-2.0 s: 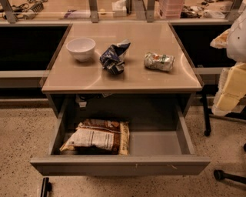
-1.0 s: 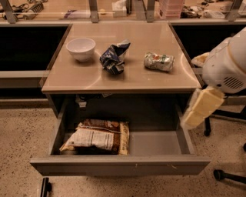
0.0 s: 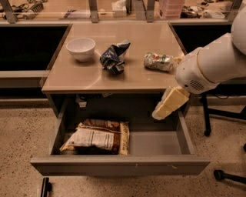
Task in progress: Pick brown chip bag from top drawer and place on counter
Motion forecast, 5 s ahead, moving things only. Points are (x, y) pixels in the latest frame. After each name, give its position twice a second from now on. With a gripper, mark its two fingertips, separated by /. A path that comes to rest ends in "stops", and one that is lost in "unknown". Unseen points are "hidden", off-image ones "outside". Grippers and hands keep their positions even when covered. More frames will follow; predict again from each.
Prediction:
robot gripper: (155, 116)/(174, 60) (141, 117)/(159, 68) (126, 117)/(144, 77) (124, 119)/(142, 78) (118, 125)/(138, 81) (112, 134)/(131, 92) (106, 140)/(124, 103) (101, 138)/(119, 104) (96, 137)/(115, 106) (95, 138)/(112, 109) (92, 142)/(110, 114)

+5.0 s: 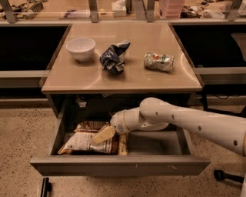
brown chip bag: (97, 139) (96, 138) (96, 136) (96, 135) (98, 134) (102, 130) (105, 125) (105, 122) (107, 119) (122, 98) (137, 77)
robot gripper: (92, 142)/(110, 114) (91, 139)/(104, 119) (91, 136)/(101, 126) (91, 135)/(100, 128) (94, 134)/(102, 126) (99, 132)/(106, 124) (103, 131)/(111, 123) (104, 128)/(111, 120) (105, 125)/(113, 117) (121, 104)/(129, 96) (137, 83)/(146, 75)

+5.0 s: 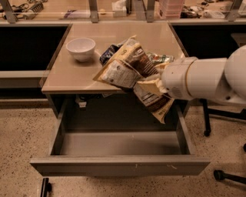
brown chip bag: (137, 77) (141, 72) (150, 65) (158, 54) (166, 42) (177, 30) (192, 17) (200, 12) (199, 10) (190, 11) (181, 12)
robot gripper: (137, 83)/(146, 75) (141, 79)/(150, 70) (151, 75)/(160, 65) (159, 63)/(168, 52) (167, 51)/(176, 39) (178, 39)/(187, 27) (192, 27)/(201, 14) (200, 20)/(209, 8) (201, 17)/(209, 7) (192, 16)/(199, 7) (183, 15)/(190, 7)

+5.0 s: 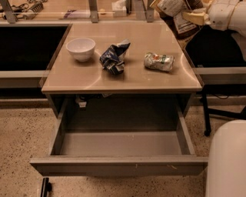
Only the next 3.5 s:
brown chip bag: (181, 12) (172, 17) (169, 19) (169, 20) (170, 21) (174, 19) (177, 18) (162, 22)
robot gripper: (183, 15)/(190, 7) (173, 20)/(180, 12) (169, 23)/(177, 14) (169, 24)/(178, 12) (166, 29)/(180, 7) (167, 34)/(184, 4) (168, 38)/(187, 1) (153, 44)/(169, 8)

